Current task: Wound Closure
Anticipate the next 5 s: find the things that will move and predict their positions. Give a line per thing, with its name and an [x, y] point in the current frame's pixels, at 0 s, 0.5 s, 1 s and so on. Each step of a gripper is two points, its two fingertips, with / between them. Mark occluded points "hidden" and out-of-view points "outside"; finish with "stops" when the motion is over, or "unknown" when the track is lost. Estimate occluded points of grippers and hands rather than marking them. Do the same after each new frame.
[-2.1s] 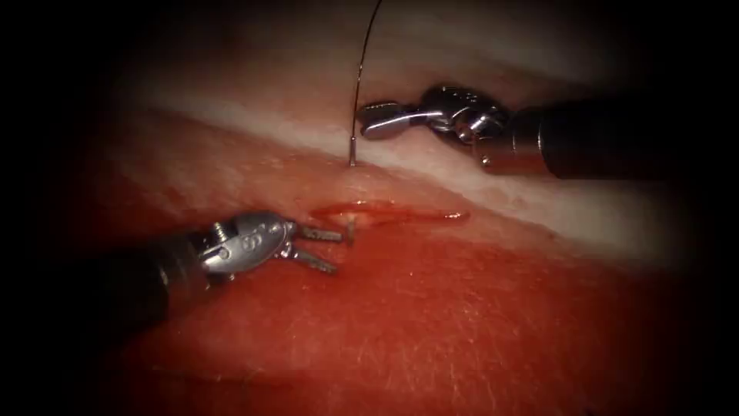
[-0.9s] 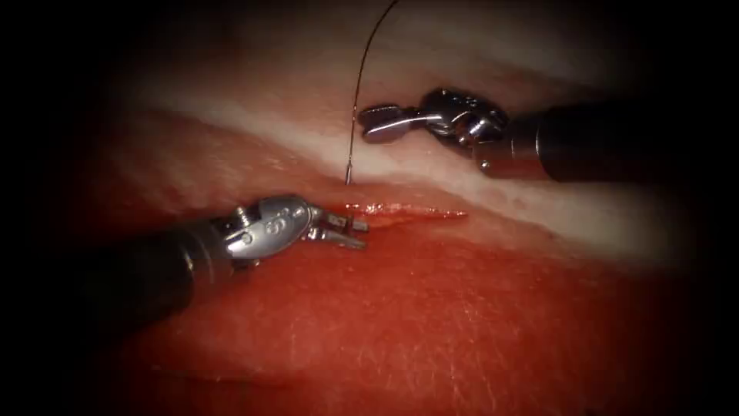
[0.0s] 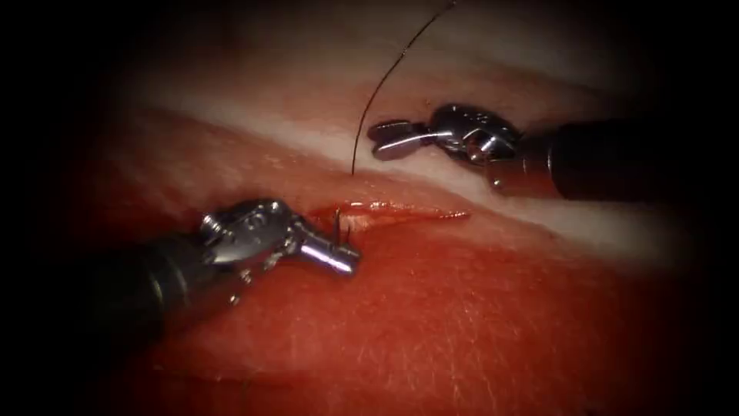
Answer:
curved suture needle: [344, 231] [344, 180] [344, 129] [344, 79] [371, 138] [382, 156] [383, 157] [383, 157] [382, 157] [385, 155] [385, 162]
black suture thread: [376, 90] [370, 96] [363, 101] [356, 106] [347, 104] stops
left gripper: [359, 257]/[352, 270] [363, 206]/[358, 222] [366, 155]/[364, 174] [369, 104]/[369, 126] [394, 171]/[394, 191] [405, 198]/[405, 216] [409, 198]/[408, 216] [410, 198]/[410, 216] [409, 198]/[409, 216] [394, 186]/[390, 255] [359, 200]/[354, 269]
right gripper: [368, 132]/[374, 154] [384, 147]/[390, 171] [400, 162]/[406, 189] [416, 177]/[423, 207] [426, 144]/[434, 172] [416, 138]/[420, 159] [393, 131]/[395, 151] [376, 129]/[375, 145] [360, 131]/[360, 140] [359, 125]/[358, 131] [359, 116]/[359, 127]

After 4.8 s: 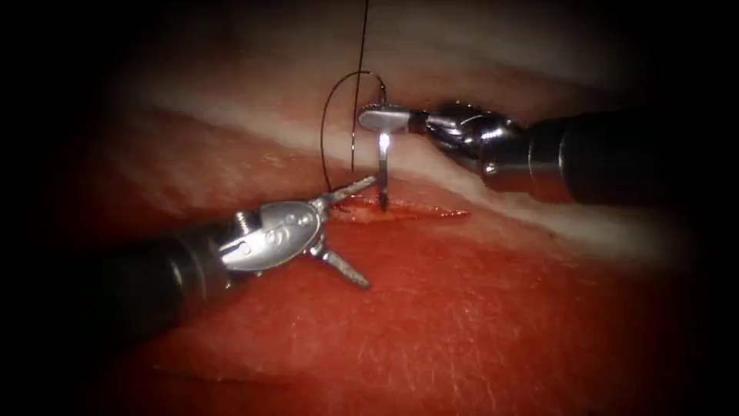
curved suture needle: [385, 150] [386, 179] [381, 190] [381, 192] [378, 186] [377, 174] [367, 167] [363, 160] [362, 164] [357, 176] [354, 185]
black suture thread: [350, 102] [349, 116] [348, 120] [358, 118] [365, 116] [368, 112] [361, 114] [358, 114] [358, 116] [357, 122] [354, 126]
left gripper: [375, 179]/[368, 287] [335, 232]/[333, 243] [341, 213]/[337, 222] [352, 208]/[349, 214] [356, 208]/[351, 214] [350, 214]/[344, 219] [343, 220]/[337, 225] [337, 225]/[332, 230] [335, 225]/[329, 230] [333, 223]/[328, 228] [329, 219]/[324, 224]
right gripper: [360, 112]/[359, 120] [358, 122]/[358, 136] [356, 132]/[356, 148] [354, 132]/[354, 149] [353, 128]/[353, 146] [358, 112]/[356, 129] [351, 104]/[347, 120] [347, 98]/[343, 115] [346, 102]/[341, 119] [341, 113]/[337, 131] [338, 122]/[333, 140]

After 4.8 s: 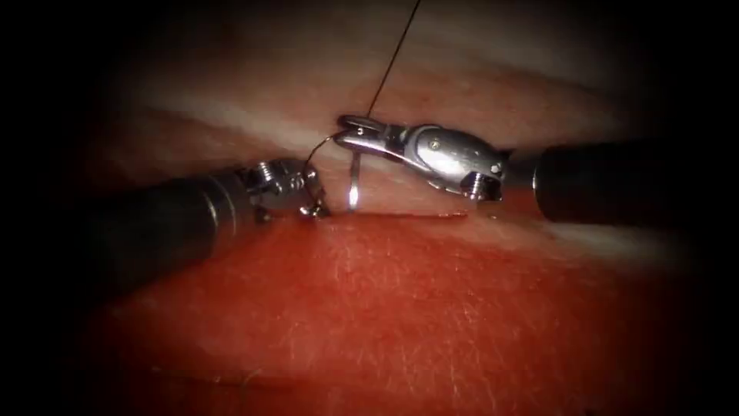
curved suture needle: [354, 183] [353, 190] [354, 195] [354, 198] [351, 202] [351, 205] [351, 205] [351, 203] [352, 205] stops
black suture thread: [356, 125] [351, 128] [347, 129] [344, 130] [343, 131] [343, 131] [342, 128] [339, 126] stops
left gripper: [333, 222]/[327, 226] [325, 214]/[320, 219] [308, 206]/[304, 214] [300, 218]/[296, 228] [319, 254]/[314, 264] [330, 282]/[326, 292] [352, 303]/[348, 314] [350, 295]/[345, 306] [346, 292]/[341, 304] stops
right gripper: [338, 120]/[334, 138] [337, 126]/[332, 143] [338, 130]/[333, 147] [338, 133]/[334, 151] [333, 139]/[330, 156] [331, 143]/[329, 161] [329, 142]/[327, 159] [327, 145]/[326, 160] [329, 150]/[327, 164] [332, 154]/[331, 167] [333, 161]/[333, 171]

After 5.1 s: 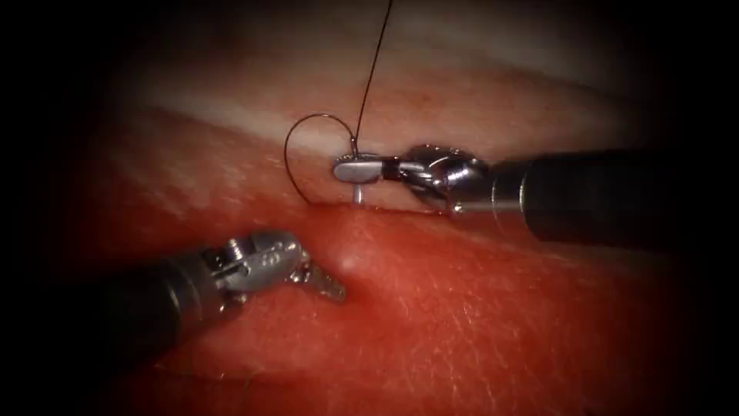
curved suture needle: [356, 207] [354, 214] [352, 220] [351, 223] [350, 227] [349, 230] [345, 241] [343, 238] [347, 226] stops
black suture thread: [339, 120] [339, 124] [340, 126] stops
left gripper: [345, 291]/[341, 302] [345, 294]/[341, 304] [345, 297]/[341, 306] [344, 298]/[340, 306] [342, 302]/[338, 309] [342, 304]/[337, 311] [343, 298]/[338, 308] [341, 291]/[336, 301] [333, 287]/[328, 301] [330, 267]/[320, 297] [346, 254]/[329, 297]
right gripper: [334, 163]/[334, 172] [333, 179]/[332, 186] [335, 189]/[334, 195] [335, 194]/[334, 199] [337, 200]/[336, 205] [337, 206]/[337, 210] [333, 221]/[334, 226] [328, 208]/[328, 214] [334, 183]/[343, 203] [345, 168]/[361, 201] [390, 173]/[405, 208]

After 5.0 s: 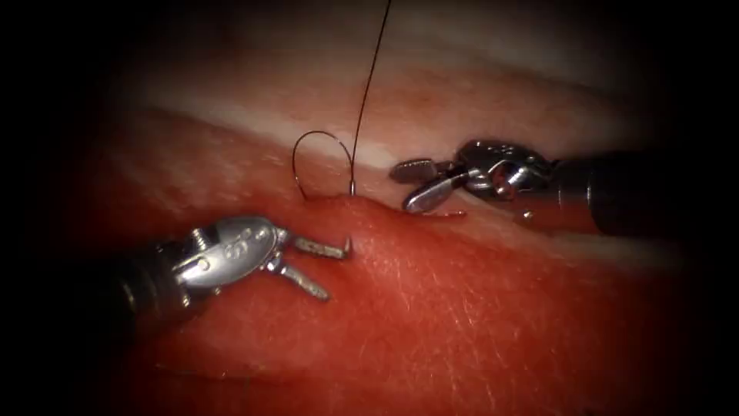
curved suture needle: [351, 223] [351, 223] [351, 224] [349, 230] [337, 240] [320, 234] [285, 229] [273, 214] [284, 187] [281, 136] [270, 84]
black suture thread: [341, 131] [341, 131] [341, 131] [341, 134] [348, 144] [353, 146] [361, 144] [361, 147] [352, 149] [344, 141] [337, 133]
left gripper: [346, 254]/[329, 297] [343, 237]/[333, 280] [356, 235]/[349, 271] [364, 236]/[360, 261] [350, 239]/[345, 253] [334, 218]/[329, 229] [301, 202]/[297, 212] [280, 192]/[272, 210] [280, 182]/[273, 204] [276, 144]/[273, 167] [267, 101]/[265, 123]
right gripper: [390, 173]/[405, 208] [387, 185]/[402, 221] [388, 187]/[404, 223] [390, 188]/[406, 225] [388, 195]/[405, 239] [378, 211]/[391, 261] [343, 223]/[350, 273] [333, 228]/[335, 276] [362, 220]/[364, 273] [369, 221]/[371, 275] [355, 228]/[355, 280]

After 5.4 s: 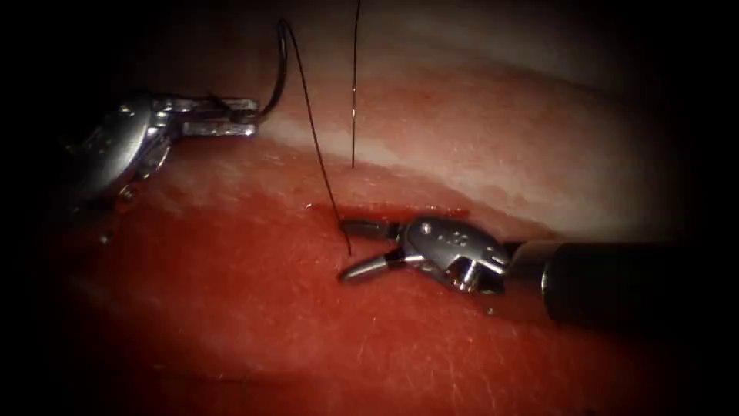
curved suture needle: [263, 89] [254, 101] [247, 132] [251, 136] [255, 139] [255, 147] [221, 128] [192, 90] [188, 74] [186, 77] [178, 91]
black suture thread: [335, 134] [333, 139] [330, 146] [331, 148] [332, 149] [338, 179] [324, 192] [307, 177] [304, 174] [308, 187] [326, 220]
left gripper: [259, 106]/[256, 128] [246, 118]/[242, 143] [229, 151]/[225, 178] [232, 155]/[228, 182] [235, 159]/[231, 186] [235, 163]/[230, 189] [190, 143]/[184, 170] [158, 104]/[151, 128] [155, 88]/[148, 109] [151, 92]/[144, 113] [136, 106]/[131, 128]
right gripper: [341, 226]/[339, 277] [345, 250]/[344, 275] [353, 302]/[353, 310] [344, 285]/[344, 294] [334, 269]/[334, 278] [324, 324]/[325, 334] [339, 312]/[345, 353] [337, 255]/[348, 317] [330, 270]/[337, 310] [333, 307]/[334, 320] outside

